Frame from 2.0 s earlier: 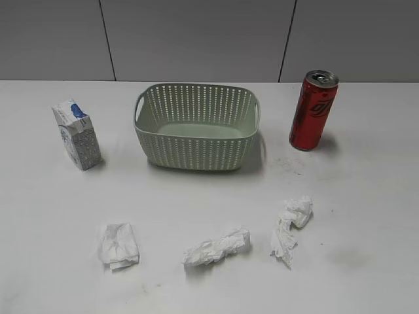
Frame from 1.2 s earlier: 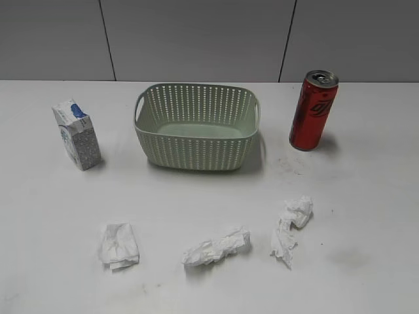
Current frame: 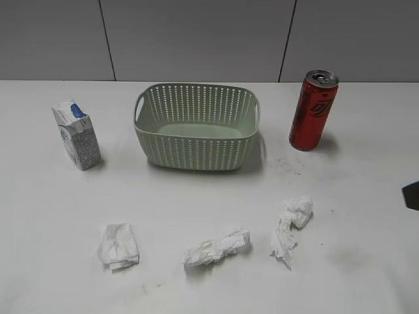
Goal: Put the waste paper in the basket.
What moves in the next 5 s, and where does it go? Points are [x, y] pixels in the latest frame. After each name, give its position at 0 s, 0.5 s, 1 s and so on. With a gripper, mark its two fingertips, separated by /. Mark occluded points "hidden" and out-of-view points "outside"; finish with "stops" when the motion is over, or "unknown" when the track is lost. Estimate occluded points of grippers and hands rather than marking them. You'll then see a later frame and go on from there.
twisted white tissue: [291, 229] [291, 229] [287, 229] [296, 214] [266, 91] [216, 72] [197, 113] [191, 131] stops
robot's left gripper: outside outside outside outside outside outside outside outside outside outside [31, 192]/[70, 209]
robot's right gripper: [411, 197]/outside [295, 205]/[333, 199] [280, 224]/[309, 219] [297, 212]/[299, 211] [270, 75]/[272, 75] [209, 74]/[214, 72] [196, 88]/[227, 76] [259, 139]/[290, 122] [372, 134]/[409, 126] outside outside

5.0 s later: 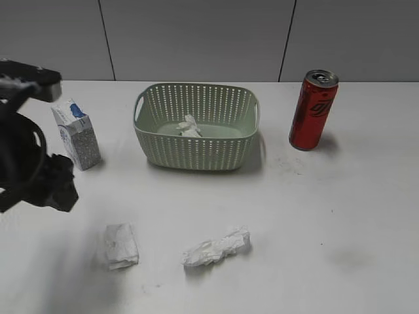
folded white tissue: [119, 246] [119, 246] [117, 247] [110, 231] [149, 105] [169, 107] hidden hidden hidden hidden hidden
robot's left gripper: [31, 192]/[70, 209] [83, 224]/[119, 236] [96, 240]/[129, 248] [106, 242]/[107, 242] [154, 84]/[154, 84] [179, 82]/[183, 83] [155, 75]/[192, 84] [54, 66]/[96, 80] outside/[16, 93] outside outside
robot's right gripper: outside outside outside outside outside outside outside outside outside [340, 166]/[376, 155] [224, 228]/[255, 206]

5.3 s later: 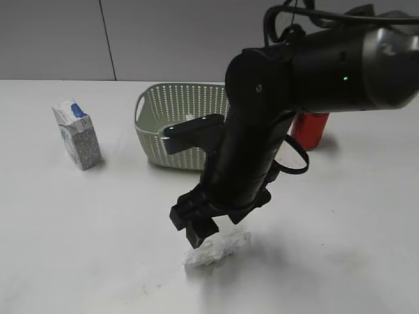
long crumpled white tissue: [217, 248] [217, 248] [217, 249] [208, 193] [198, 103] [201, 74] [200, 122] stops
robot's right gripper: [195, 239]/[229, 219] [199, 251]/[233, 233] [209, 257]/[233, 243] [215, 214]/[216, 213] [206, 69]/[207, 69] [184, 98]/[212, 84] [213, 89]/[246, 75] [322, 33]/[359, 26] outside outside outside

